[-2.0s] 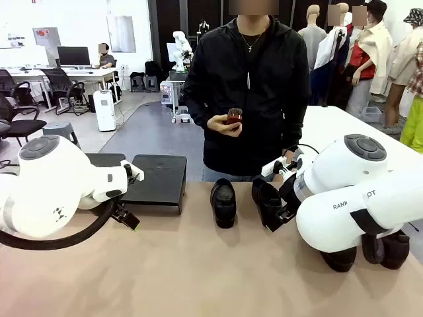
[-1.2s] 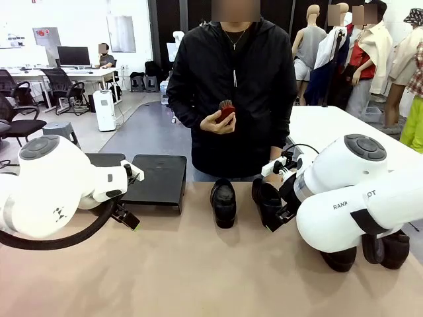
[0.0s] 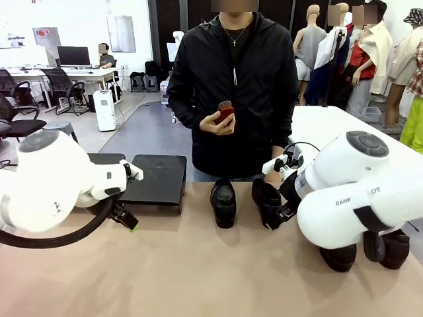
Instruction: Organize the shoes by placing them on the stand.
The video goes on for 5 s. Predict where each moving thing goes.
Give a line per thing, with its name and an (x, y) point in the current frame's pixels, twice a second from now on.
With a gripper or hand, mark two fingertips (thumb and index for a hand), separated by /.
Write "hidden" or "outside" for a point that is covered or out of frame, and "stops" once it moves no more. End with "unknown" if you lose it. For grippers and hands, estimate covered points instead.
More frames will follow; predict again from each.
black leather loafer: (223, 203) (223, 203) (223, 203) (223, 190) (222, 177) (220, 164) (218, 150) (216, 138) (217, 135) (222, 133) (221, 132)
red-brown shoe brush: (225, 112) (224, 112) (220, 112) (212, 112) (204, 113) (201, 112) (206, 111) (210, 111) (215, 115) (219, 114) (216, 111)
hand on the left: (220, 113)/(233, 114) (219, 112)/(232, 114) (215, 112)/(228, 114) (207, 113)/(220, 115) (199, 113)/(212, 115) (196, 112)/(208, 114) (201, 107)/(211, 111) (206, 105)/(215, 109) (211, 108)/(220, 110) (214, 106)/(223, 109) (211, 103)/(220, 107)
hand on the right: (264, 176)/(266, 184) (256, 177)/(261, 183) (245, 162)/(242, 171) (238, 161)/(238, 174) (231, 160)/(235, 177) (226, 154)/(232, 174) (225, 139)/(230, 160) (224, 126)/(229, 149) (225, 123)/(230, 146) (230, 121)/(234, 145) (229, 119)/(233, 144)
robot's left gripper: (135, 228)/(114, 215) (100, 201)/(76, 197) outside (6, 168)/outside stops
robot's right gripper: (291, 211)/(269, 225) (322, 189)/(295, 192) (419, 170)/(387, 164) (417, 171)/(384, 166) (417, 171)/(384, 166) (406, 168)/(369, 163) (410, 187)/(372, 185) (399, 208)/(362, 206) (377, 231)/(343, 228) (367, 228)/(334, 225) (359, 231)/(331, 227)

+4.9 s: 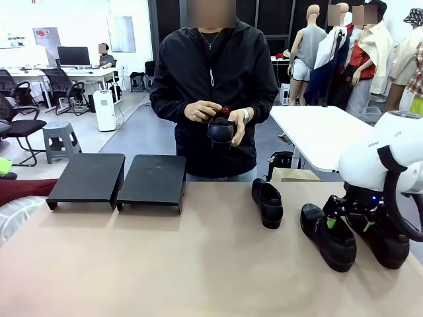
black leather loafer: (221, 132) (221, 132) (221, 133) (220, 133) (221, 135) (223, 163) (223, 177) (223, 190) (223, 204) stops
black strapped dress shoe: (329, 236) (328, 236) (328, 236) (336, 212) (360, 176) (367, 181) (352, 174) (338, 168) (324, 161) (201, 201) (174, 242)
red-brown shoe brush: (217, 113) (211, 104) (205, 96) (206, 96) (210, 99) (215, 102) (218, 103) (221, 104) (223, 105) (215, 105) (210, 104)
hand on the left: (213, 105)/(221, 108) (206, 97)/(215, 103) (200, 90)/(208, 98) (202, 91)/(210, 98) (206, 94)/(215, 102) (211, 98)/(219, 106) (214, 99)/(222, 108) (217, 100)/(225, 109) (219, 102)/(227, 110) (211, 102)/(220, 110) (206, 101)/(215, 108)
hand on the right: (229, 120)/(233, 144) (230, 119)/(233, 144) (230, 118)/(233, 143) (229, 118)/(232, 143) (230, 122)/(233, 147) (231, 153)/(235, 176) (232, 156)/(233, 175) (232, 158)/(232, 174) (233, 161)/(230, 173) outside outside
robot's right gripper: (361, 230)/(330, 226) (353, 235)/(336, 232) (345, 235)/(344, 234) (353, 209)/(351, 209) (382, 176)/(381, 175) (389, 180)/(387, 180) (350, 171)/(349, 171) outside (341, 163)/(339, 162) (216, 208)/(215, 208) (188, 242)/(187, 242)

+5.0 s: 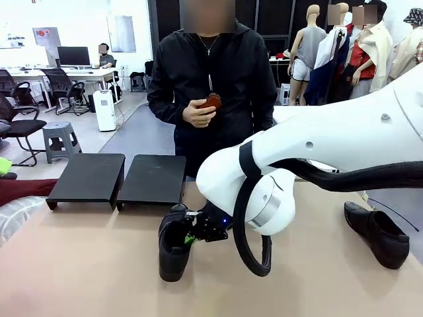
black leather loafer: hidden hidden (268, 203) hidden hidden hidden (239, 132) (238, 132) (241, 127) (251, 124) (261, 124)
black strapped dress shoe: (174, 242) (174, 254) (178, 259) stops
red-brown shoe brush: (210, 104) (213, 104) (221, 106) (224, 106) (225, 104) (216, 104) (212, 104) (210, 107) (218, 103) (236, 105) (250, 108)
hand on the left: (206, 101)/(215, 108) (209, 101)/(218, 109) (216, 103)/(225, 111) (220, 103)/(229, 111) (221, 101)/(229, 110) (212, 101)/(221, 108) (208, 101)/(217, 108) (206, 104)/(215, 111) (214, 100)/(223, 106) (233, 99)/(243, 103) (247, 99)/(257, 102)
hand on the right: outside outside outside outside outside outside (246, 117)/(249, 142) (243, 116)/(249, 144) (248, 109)/(254, 139) (258, 108)/(263, 138) (268, 108)/(272, 138)
robot's right gripper: (188, 242)/(187, 242) (188, 252)/(186, 252) (191, 251)/(176, 243) (218, 228)/(190, 218) (196, 236)/(164, 232) (189, 237)/(156, 236) (277, 185)/(248, 174) outside/(403, 168) outside outside outside

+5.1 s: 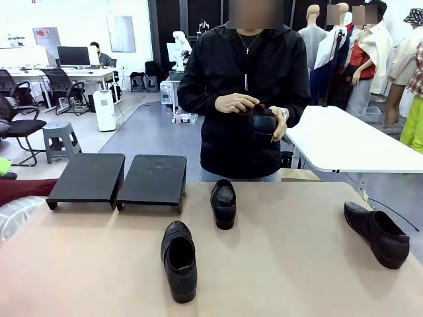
black strapped dress shoe: (179, 261) (179, 261) (179, 261) (179, 261) (179, 261) (180, 261) (181, 260) (182, 259) (182, 255) (145, 233) (110, 214)
hand on the left: (249, 99)/(259, 102) (248, 96)/(258, 99) (243, 94)/(253, 96) (244, 95)/(255, 97) (245, 95)/(256, 98) (244, 95)/(254, 98) (243, 95)/(253, 98) (242, 94)/(252, 98) (241, 94)/(251, 97) (239, 95)/(249, 99) (239, 97)/(249, 100)
robot's left gripper: (7, 168)/outside (138, 184)/(102, 191) (209, 189)/(173, 203) (212, 195)/(175, 208) (216, 232)/(182, 242) (215, 251)/(183, 258) (213, 247)/(191, 252) (204, 251)/(197, 253) (200, 250)/(198, 250) (170, 226)/(168, 226) (117, 202)/(115, 201)

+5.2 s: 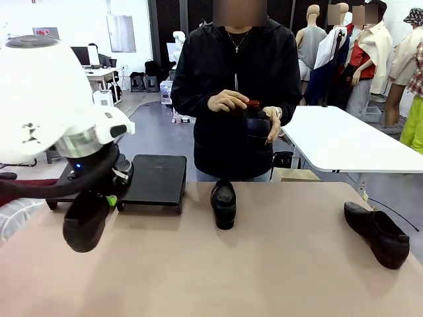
black strapped dress shoe: (97, 207) (108, 206) (126, 172) (138, 168) (141, 172) stops
robot's left gripper: (113, 201)/(111, 201) (119, 204)/(117, 204) (142, 162)/(140, 162) (148, 162)/(146, 162) (152, 165)/(149, 165) (158, 160)/(142, 160) (157, 179)/(130, 177) (86, 195)/(73, 199) (13, 182)/(13, 198) (26, 178)/(23, 193) (24, 179)/(21, 194)

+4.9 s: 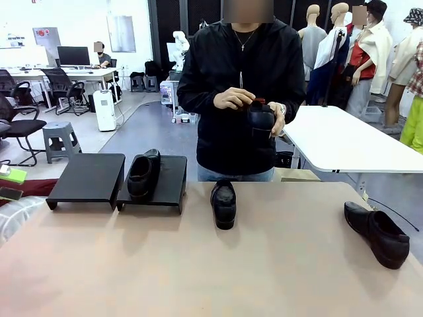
black leather loafer: (261, 121) (261, 122) (262, 123) (261, 123) (258, 125) (255, 122) (253, 120) stops
black strapped dress shoe: (379, 234) (379, 234) (379, 234) (379, 234) (379, 234) (379, 234) (379, 234) (378, 234) (376, 234) (377, 230) (384, 216)
red-brown shoe brush: (252, 104) (251, 104) (252, 104) (252, 104) (250, 106) (245, 105) (241, 105) (239, 103) (238, 102) (231, 98) (217, 85)
hand on the left: (245, 94)/(255, 97) (244, 94)/(254, 98) (245, 95)/(255, 98) (245, 95)/(255, 98) (243, 96)/(252, 100) (238, 96)/(248, 99) (234, 96)/(244, 98) (232, 95)/(242, 97) (230, 94)/(240, 96) (223, 91)/(232, 94) (210, 82)/(218, 87)
hand on the right: (268, 104)/(272, 134) (269, 105)/(272, 135) (270, 106)/(273, 136) (269, 105)/(272, 136) (266, 107)/(270, 138) (263, 105)/(267, 136) (260, 103)/(266, 133) (259, 102)/(265, 131) (258, 101)/(264, 131) (256, 101)/(262, 130) (256, 102)/(266, 131)
robot's right gripper: outside outside/(416, 203) (419, 224)/(381, 213) (407, 227)/(372, 217) (397, 222)/(364, 213) (389, 225)/(357, 217) (383, 231)/(352, 222) (376, 234)/(351, 227) (368, 236)/(358, 233) (366, 230)/(364, 229) (380, 212)/(378, 212)

